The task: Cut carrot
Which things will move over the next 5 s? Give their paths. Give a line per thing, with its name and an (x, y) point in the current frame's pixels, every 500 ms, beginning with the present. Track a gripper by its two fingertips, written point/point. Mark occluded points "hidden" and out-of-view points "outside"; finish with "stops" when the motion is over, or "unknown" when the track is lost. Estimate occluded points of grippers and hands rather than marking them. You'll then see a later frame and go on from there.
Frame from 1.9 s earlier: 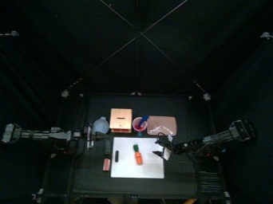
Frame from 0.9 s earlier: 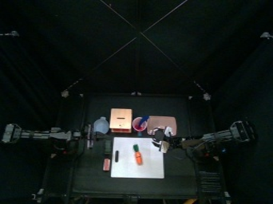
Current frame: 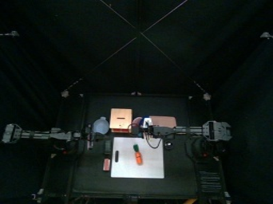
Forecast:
red plastic knife: hidden hidden hidden hidden (143, 128) (146, 133) (146, 141) (146, 144) (146, 145) (145, 152) (142, 156)
robot's left gripper: (107, 137)/(107, 137) (107, 137)/(107, 137) (107, 137)/(107, 137) (107, 138)/(107, 138) (107, 137)/(107, 137) (108, 137)/(108, 137) (118, 140)/(117, 149) (136, 143)/(135, 153) (138, 146)/(138, 150) (136, 153)/(136, 156) (134, 157)/(134, 161)
robot's right gripper: (141, 135)/(141, 126) (139, 136)/(139, 126) (140, 134)/(140, 125) (139, 130)/(139, 128) (143, 127)/(143, 126) (150, 134)/(150, 133) (153, 143)/(153, 142) (152, 145)/(152, 144) (152, 146)/(152, 145) (152, 154)/(152, 153) (148, 156)/(148, 156)

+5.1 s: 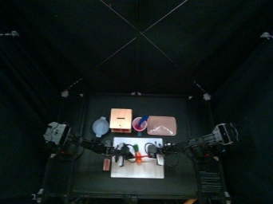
red plastic knife: (142, 157) (141, 155) (139, 157) (138, 157) (143, 157) (151, 157) (158, 157) (164, 152) stops
robot's left gripper: (134, 157)/(134, 161) (134, 157)/(134, 160) (132, 158)/(132, 161) (132, 158)/(132, 161) (133, 157)/(133, 161) (136, 152)/(134, 162) (134, 150)/(132, 161) (132, 148)/(131, 159) (131, 149)/(130, 160) (131, 149)/(129, 160) (128, 147)/(126, 158)
robot's right gripper: (148, 156)/(148, 155) (147, 154)/(147, 153) (147, 155)/(147, 155) (146, 157)/(146, 156) (148, 155)/(148, 154) (154, 154)/(154, 153) (167, 160)/(167, 159) (169, 156)/(170, 156) (165, 158)/(169, 157) (158, 162)/(164, 160) (143, 151)/(151, 148)

